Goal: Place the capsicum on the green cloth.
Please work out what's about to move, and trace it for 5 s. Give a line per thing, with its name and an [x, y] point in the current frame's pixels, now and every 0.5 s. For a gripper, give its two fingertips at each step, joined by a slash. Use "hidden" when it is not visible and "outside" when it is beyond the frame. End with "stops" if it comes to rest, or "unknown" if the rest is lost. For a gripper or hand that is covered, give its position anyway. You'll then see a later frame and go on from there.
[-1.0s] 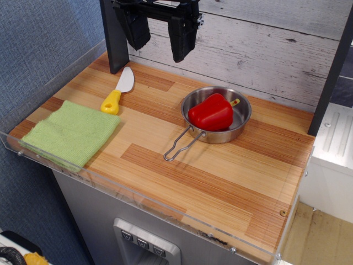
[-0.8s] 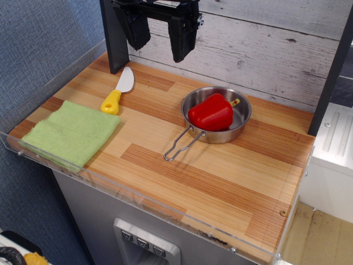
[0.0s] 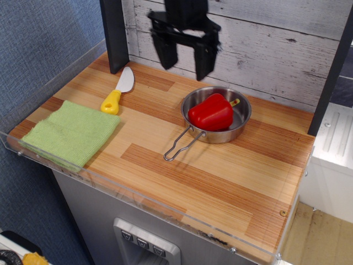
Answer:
red capsicum: [212, 113] [212, 113] [212, 113] [210, 113] [211, 113] [214, 113] [215, 113] [213, 107] [211, 96] [169, 62] [78, 71]
steel pan with wire handle: [214, 116] [214, 116] [214, 116] [213, 115] [213, 116] [216, 117] [218, 118] [217, 120] [214, 124] stops
black robot gripper: [168, 68]/[201, 79] [197, 79]/[226, 95] [189, 92]/[216, 110] [178, 108]/[202, 126] [177, 109]/[201, 129] [190, 107]/[215, 125] [202, 109]/[228, 127] [201, 105]/[229, 124] [197, 93]/[228, 110] [156, 62]/[188, 76] [65, 71]/[95, 83]

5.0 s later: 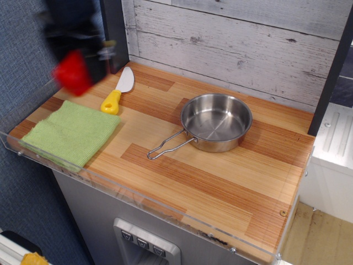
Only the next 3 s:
red capsicum: [78, 71] [74, 86] [70, 100] [66, 115] [76, 114] stops
black robot gripper: [65, 71]/[95, 83] [59, 85]/[89, 98] [53, 99]/[83, 112] [48, 113]/[77, 126] [50, 71]/[82, 79] [62, 14]/[100, 22] [67, 12]/[109, 22]

